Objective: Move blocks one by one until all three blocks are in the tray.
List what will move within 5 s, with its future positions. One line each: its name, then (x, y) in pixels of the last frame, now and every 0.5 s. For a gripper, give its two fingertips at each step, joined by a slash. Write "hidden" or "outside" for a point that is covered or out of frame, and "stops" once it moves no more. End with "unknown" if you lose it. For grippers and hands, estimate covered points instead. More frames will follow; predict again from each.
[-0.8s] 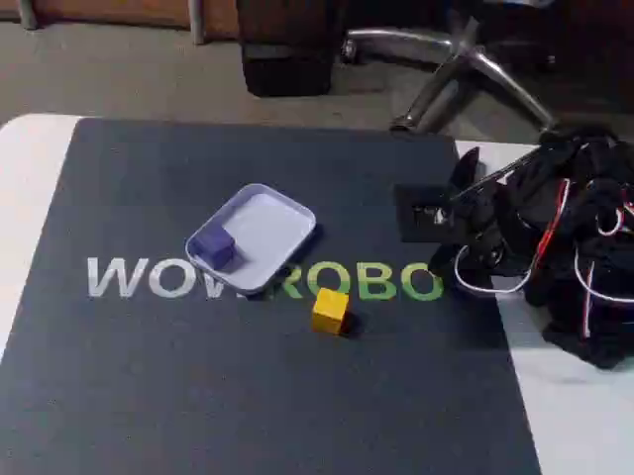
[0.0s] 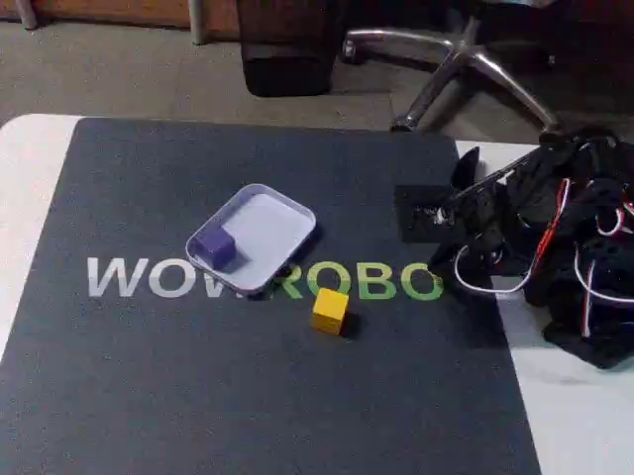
gripper: (430, 273)/(430, 273) (430, 274)/(430, 274) (433, 304)/(433, 304) (460, 275)/(460, 275) (417, 268)/(417, 268) (368, 269)/(368, 269) (358, 308)/(358, 313) (337, 303)/(336, 321) (331, 285)/(326, 312) (332, 289)/(327, 321) (330, 303)/(327, 329)

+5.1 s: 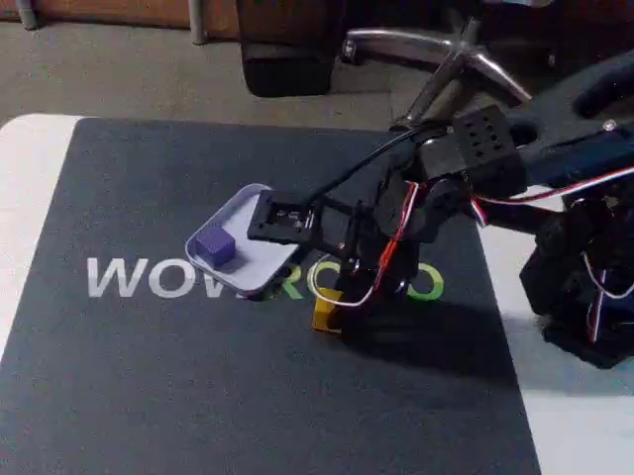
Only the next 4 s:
yellow cube: (330, 311) (302, 260) (271, 216) (252, 216) (260, 228) (266, 234) stops
gripper: (330, 302)/(327, 325) (307, 258)/(300, 275) (280, 207)/(267, 219) (257, 202)/(241, 213) (258, 200)/(228, 222) (278, 202)/(260, 234) (372, 272)/(378, 290) (432, 308)/(436, 314) (436, 300)/(436, 300)

